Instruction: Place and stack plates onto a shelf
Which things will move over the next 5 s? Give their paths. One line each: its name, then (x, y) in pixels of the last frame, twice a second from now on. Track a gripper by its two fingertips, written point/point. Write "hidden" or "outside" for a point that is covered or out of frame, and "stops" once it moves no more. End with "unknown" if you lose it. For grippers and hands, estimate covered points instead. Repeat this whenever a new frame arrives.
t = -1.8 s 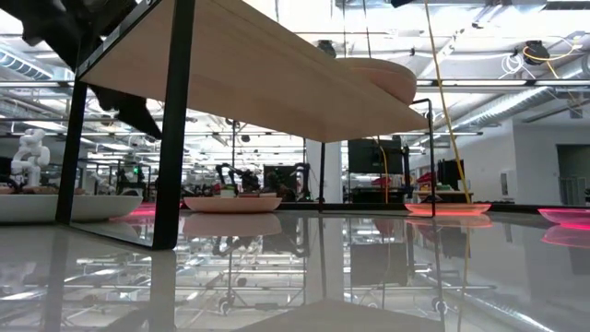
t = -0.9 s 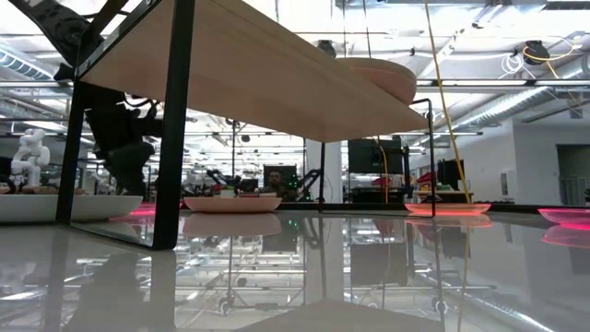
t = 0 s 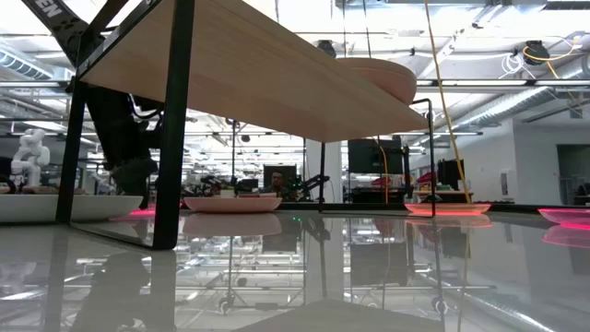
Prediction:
translucent pink plate: (138, 211) (138, 210) (147, 185) (166, 149) hidden hidden (219, 13) (223, 15) (235, 20) hidden hidden
robot's left gripper: (155, 198)/(156, 199) (155, 197)/(155, 197) (162, 166)/(162, 166) (170, 132)/(170, 132) (174, 88)/(174, 88) (169, 40)/(169, 40) (160, 11)/(160, 11) (157, 10)/(157, 10) (170, 15)/(170, 15) (179, 27)/(178, 27) (195, 17)/(182, 19)

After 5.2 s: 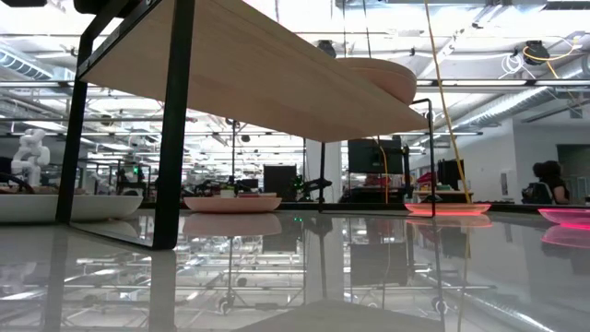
translucent pink plate: (578, 218) (578, 218) (578, 218) (578, 218) (578, 218) (578, 218) (578, 218) (574, 213) (570, 208) (566, 204) (559, 215)
robot's left gripper: (194, 14)/(181, 16) outside outside (189, 14)/(180, 13) (194, 25)/(186, 24) stops
robot's right gripper: outside outside outside/(412, 3) (500, 0)/(493, 20) (548, 56)/(550, 67) outside outside outside outside outside (585, 115)/(585, 115)

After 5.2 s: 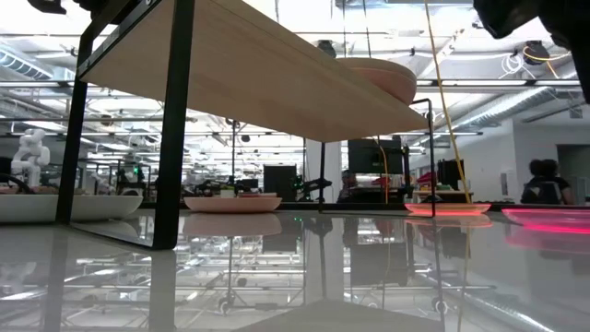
translucent pink plate: (556, 219) (556, 219) (557, 219) (559, 219) (554, 220) (552, 221) (549, 222) (548, 222) (547, 222) (546, 222) (537, 221)
robot's right gripper: outside (577, 155)/(578, 158) (584, 199)/(587, 199) (588, 205)/(588, 205) (585, 196)/(585, 196) outside outside outside outside outside outside

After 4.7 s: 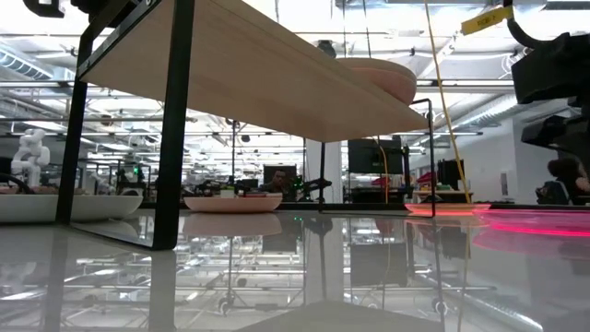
translucent pink plate: (546, 222) (537, 216) (543, 191) (532, 143) (521, 94) (501, 56) (468, 34) (435, 13) hidden (343, 0) (298, 1)
robot's right gripper: outside outside outside (566, 92)/(566, 92) (546, 28)/(546, 28) outside outside outside outside outside outside

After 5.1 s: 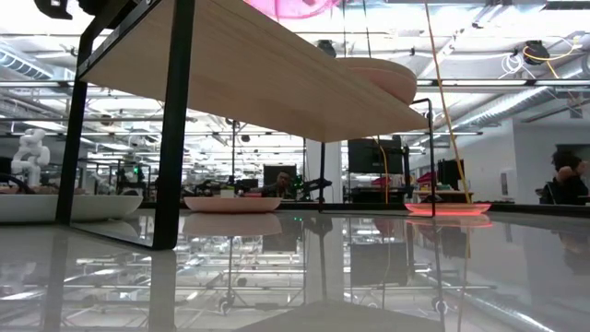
translucent pink plate: (287, 1) (267, 8) (250, 14) (240, 20) (230, 25) hidden hidden hidden hidden hidden hidden
robot's left gripper: (197, 32)/(191, 32) (199, 47)/(194, 47) (200, 47)/(194, 47) (200, 47)/(194, 47) (200, 47)/(194, 47) (200, 47)/(194, 47) (177, 71)/(171, 71) (134, 95)/(128, 93) (80, 114)/(70, 110) (38, 114)/(23, 108) (25, 139)/(7, 135)
robot's right gripper: outside outside (279, 5)/(279, 5) (276, 10)/(276, 10) (276, 18)/(272, 17) (283, 16)/(273, 18) outside outside outside outside outside

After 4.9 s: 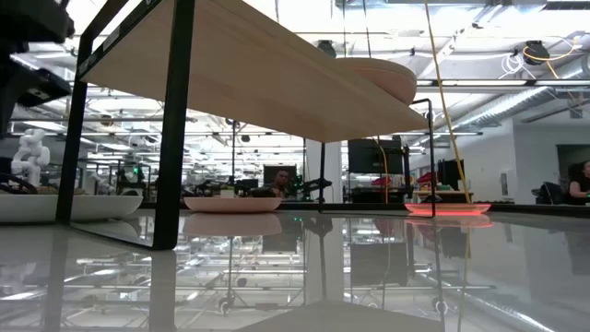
white plate: (61, 208) (61, 208) (61, 208) (65, 205) (74, 187) (93, 152) (127, 96) (176, 39) (218, 10) (258, 5) (298, 5)
robot's left gripper: (26, 128)/(7, 123) (23, 159)/(6, 158) (15, 189)/outside (18, 202)/(2, 203) (51, 188)/(49, 188) (106, 137)/(106, 137) (128, 88)/(127, 88) (169, 26)/(168, 26) outside outside outside

